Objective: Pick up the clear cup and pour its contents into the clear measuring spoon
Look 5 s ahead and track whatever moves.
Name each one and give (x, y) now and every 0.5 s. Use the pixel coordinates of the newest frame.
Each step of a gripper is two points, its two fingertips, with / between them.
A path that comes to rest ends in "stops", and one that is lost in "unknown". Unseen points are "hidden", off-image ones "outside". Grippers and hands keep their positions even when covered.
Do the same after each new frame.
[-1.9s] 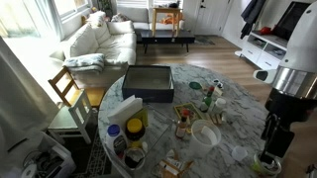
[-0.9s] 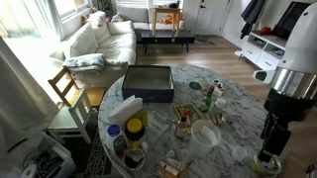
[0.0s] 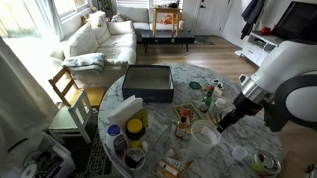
clear plastic cup: (204, 138) (204, 138) (205, 138) (205, 137) (208, 136) (215, 132) (228, 125) (238, 121) (246, 123) (255, 125) (264, 127)
gripper: (231, 122)/(219, 131) (227, 126)/(214, 131) (227, 125)/(213, 130) (223, 123)/(210, 124) (218, 129)/(212, 129) (217, 127)/(216, 127) (240, 113)/(240, 114) (243, 108)/(243, 109) (249, 108)/(249, 109) (254, 110)/(254, 111) (257, 111)/(257, 112)

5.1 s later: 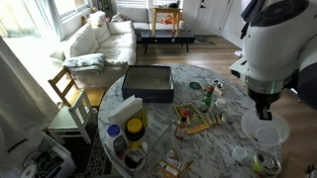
clear plastic cup: (265, 128) (271, 138) (268, 140) (266, 144) hidden (272, 142) (272, 143) (271, 142) (272, 142) (273, 142) (268, 141)
gripper: (260, 112)/(260, 113) (267, 119)/(267, 120) (264, 119)/(265, 120) (264, 128)/(264, 129) (261, 132)/(262, 133) (260, 130)/(260, 131) (258, 131)/(258, 132) (256, 132)/(256, 133) (256, 132)/(256, 133) (259, 132)/(259, 133) (254, 134)/(254, 135)

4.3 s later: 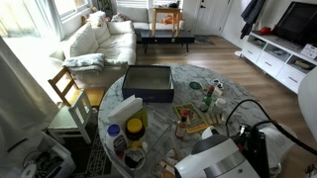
clear plastic cup: (275, 142) (270, 142) (265, 141) (261, 140) hidden hidden hidden hidden hidden (263, 135) hidden
gripper: (259, 132)/(259, 133) (256, 134)/(256, 135) (251, 131)/(251, 132) (250, 129)/(250, 129) (248, 129)/(248, 129) (246, 129)/(246, 130) (247, 129)/(248, 129) (248, 127)/(248, 128) (253, 121)/(253, 122) (258, 121)/(258, 122) (245, 133)/(244, 134)

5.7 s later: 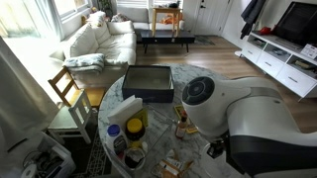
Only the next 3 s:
clear plastic cup: (219, 159) (223, 157) (223, 153) (221, 150) (223, 151) (227, 153) (227, 153)
gripper: (225, 147)/(224, 148) (231, 146)/(231, 146) (230, 142)/(230, 143) (230, 141)/(229, 142) (230, 140)/(227, 142) (235, 133)/(223, 141) (250, 122)/(231, 133)

